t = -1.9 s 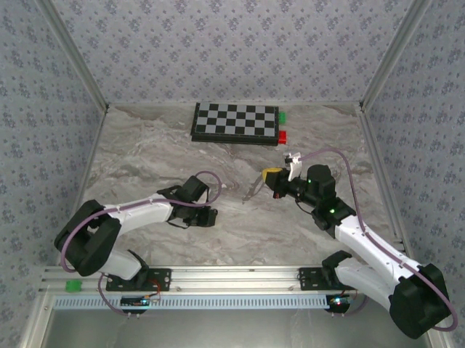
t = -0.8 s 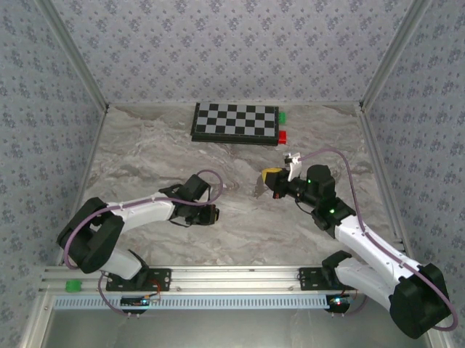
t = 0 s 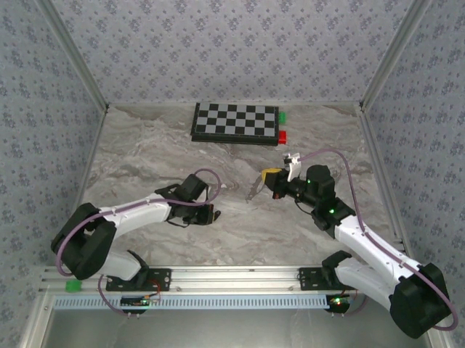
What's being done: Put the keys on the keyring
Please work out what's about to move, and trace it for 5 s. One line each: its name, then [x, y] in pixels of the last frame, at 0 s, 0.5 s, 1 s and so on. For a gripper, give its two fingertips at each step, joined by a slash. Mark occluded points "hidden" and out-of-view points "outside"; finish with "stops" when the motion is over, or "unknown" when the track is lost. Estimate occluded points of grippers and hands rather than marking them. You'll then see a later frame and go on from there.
metal keyring holder with rings: [256, 187] [257, 187] [257, 187] [257, 187] [256, 188] [256, 188] [255, 189] [255, 190] [256, 192] [259, 198] [249, 205]
small key with black tag: [217, 215] [217, 215] [217, 214] [217, 214] [217, 214] [217, 214] [216, 210] [212, 200] [212, 192] [223, 192] [231, 192]
robot's left gripper: [210, 219]/[210, 219] [209, 221]/[212, 222] [209, 222]/[212, 222] [209, 221]/[212, 221] [209, 221]/[212, 221] [210, 221]/[212, 221] [210, 219]/[210, 219] [204, 194]/[204, 194] [206, 184]/[206, 184] [223, 188]/[223, 188] [231, 188]/[231, 188]
robot's right gripper: [263, 173]/[263, 173] [262, 172]/[262, 172] [262, 173]/[262, 173] [262, 173]/[262, 173] [262, 173]/[262, 173] [262, 173]/[262, 173] [262, 173]/[262, 173] [263, 174]/[263, 174] [262, 179]/[262, 179] [263, 185]/[263, 185] [252, 188]/[252, 188]

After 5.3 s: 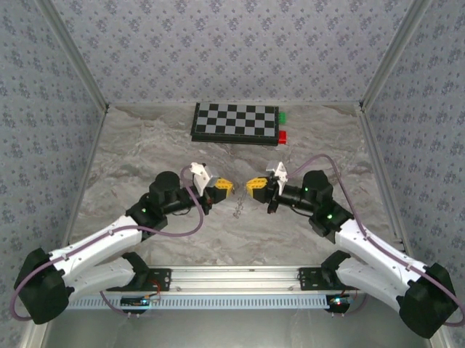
metal keyring holder with rings: [242, 201] [246, 211] [245, 212] stops
small key with black tag: [233, 189] [235, 196] [236, 196] [236, 198] [235, 199] [236, 201] [237, 202] stops
robot's left gripper: [231, 185]/[232, 185] [235, 188]/[235, 188] [236, 189]/[236, 189] [238, 191]/[238, 191] [235, 192]/[235, 192] [236, 193]/[236, 193] [237, 195]/[237, 195] [237, 194]/[237, 194] [237, 194]/[237, 194] [238, 196]/[238, 196] [239, 198]/[239, 198]
robot's right gripper: [247, 186]/[247, 186] [246, 195]/[246, 195] stops

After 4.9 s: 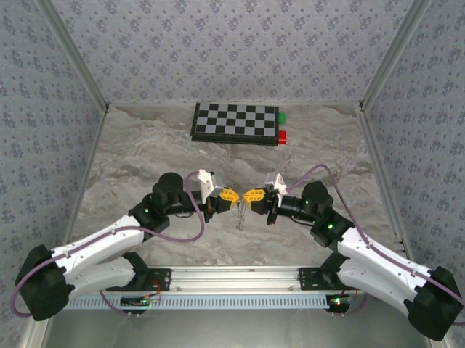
metal keyring holder with rings: [241, 212] [243, 212] [245, 210] [246, 205] [247, 200] [243, 191] [237, 183] [236, 186] [235, 187] [235, 190] [233, 193]
small key with black tag: [238, 204] [239, 204] [240, 202] [242, 196] [243, 189] [240, 182] [234, 177] [234, 178] [233, 179] [232, 181] [230, 186]
robot's left gripper: [239, 197]/[239, 197] [239, 197]/[239, 197] [240, 197]/[240, 197] [239, 191]/[244, 204] [231, 169]/[239, 180] [233, 162]/[239, 171] [230, 161]/[234, 167] [232, 164]/[234, 167] [235, 167]/[235, 167] [233, 169]/[233, 169] [231, 176]/[231, 176]
robot's right gripper: [244, 197]/[244, 197] [246, 193]/[246, 193] [248, 192]/[248, 192] [251, 188]/[251, 188] [254, 183]/[254, 183] [246, 171]/[246, 171] [241, 165]/[241, 165] [239, 167]/[239, 167] [238, 168]/[238, 168] [241, 171]/[243, 165] [248, 173]/[252, 167]

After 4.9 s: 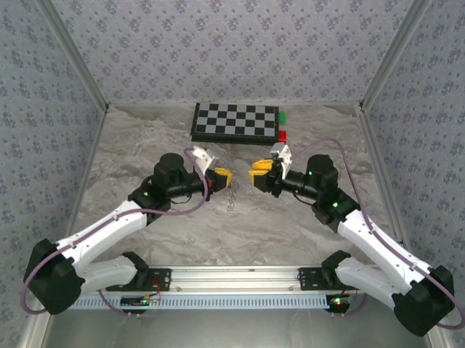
metal keyring holder with rings: [232, 191] [235, 199] [235, 200] [235, 202] [233, 206] [238, 201] [240, 191] [239, 193] [237, 193] [238, 192] [243, 192]
small key with black tag: [230, 184] [231, 193] [230, 193] [231, 195] [230, 197] [235, 194] [238, 183] [236, 181] [235, 180] stops
robot's left gripper: [231, 174]/[231, 174] [233, 183]/[233, 183] [232, 184]/[232, 184] [233, 187]/[233, 187] [232, 189]/[232, 189] [229, 180]/[234, 188] [231, 180]/[235, 187] [222, 175]/[226, 182] [227, 172]/[231, 180] [231, 175]/[233, 178] [236, 178]/[237, 179]
robot's right gripper: [249, 173]/[253, 167] [237, 178]/[240, 173] [236, 185]/[239, 181] [236, 187]/[238, 185] [236, 189]/[236, 189] [242, 185]/[242, 185] [244, 175]/[244, 175] [244, 176]/[244, 176] [240, 172]/[240, 172] stops

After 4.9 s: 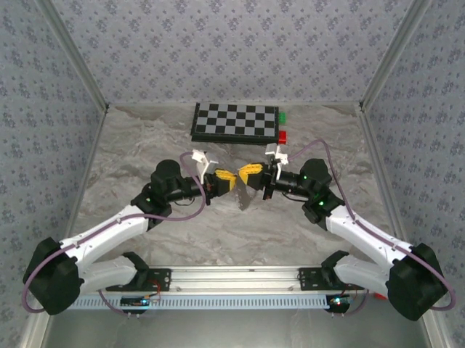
metal keyring holder with rings: [243, 192] [241, 190] [239, 189] [242, 194] [240, 190] [240, 189] [237, 191] [237, 194] [236, 198] [235, 202] [236, 204]
small key with black tag: [235, 177] [235, 179] [236, 181] [236, 184] [235, 184] [235, 184] [235, 185] [236, 186] [235, 191] [234, 195] [232, 199]
robot's left gripper: [235, 177]/[236, 178] [231, 176]/[234, 182] [228, 170]/[232, 177] [233, 167]/[237, 173] [237, 170]/[238, 173] [236, 168]/[238, 173] [238, 171]/[238, 172] [237, 174]/[237, 174] [235, 179]/[235, 179] [234, 185]/[234, 185] [234, 190]/[234, 190]
robot's right gripper: [240, 172]/[240, 172] [241, 172]/[241, 172] [241, 171]/[241, 171] [240, 174]/[240, 174] [240, 174]/[240, 174] [240, 173]/[240, 173] [240, 173]/[240, 173] [241, 175]/[243, 171] [249, 174]/[252, 169] [242, 186]/[245, 180] [240, 193]/[243, 185]

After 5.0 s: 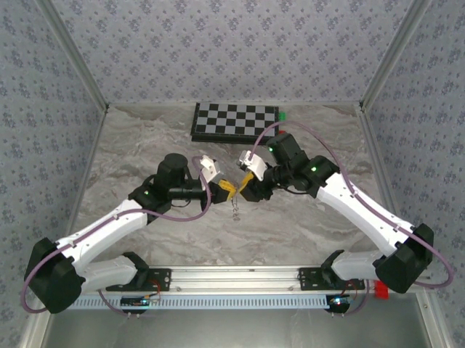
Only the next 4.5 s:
metal keyring holder with rings: [236, 204] [237, 211] [237, 210] [239, 210] [238, 207] [240, 208] [239, 208] [238, 208] [243, 204] [245, 194]
small key with black tag: [232, 199] [233, 202] [233, 203] [234, 201] [236, 199] [237, 201] [236, 202] [236, 201] [240, 193] [244, 181]
robot's left gripper: [235, 190]/[235, 190] [236, 192]/[236, 192] [235, 192]/[235, 192] [235, 190]/[236, 193] [236, 191]/[237, 194] [237, 191]/[238, 195] [237, 192]/[237, 192] [237, 192]/[237, 192] [235, 185]/[237, 194] [232, 176]/[236, 187]
robot's right gripper: [240, 193]/[243, 185] [239, 193]/[241, 188] [238, 194]/[238, 194] [241, 194]/[241, 194] [241, 191]/[241, 191] [240, 190]/[240, 190] [240, 190]/[240, 190] [238, 192]/[239, 191] [243, 189]/[243, 189] [249, 177]/[249, 177]

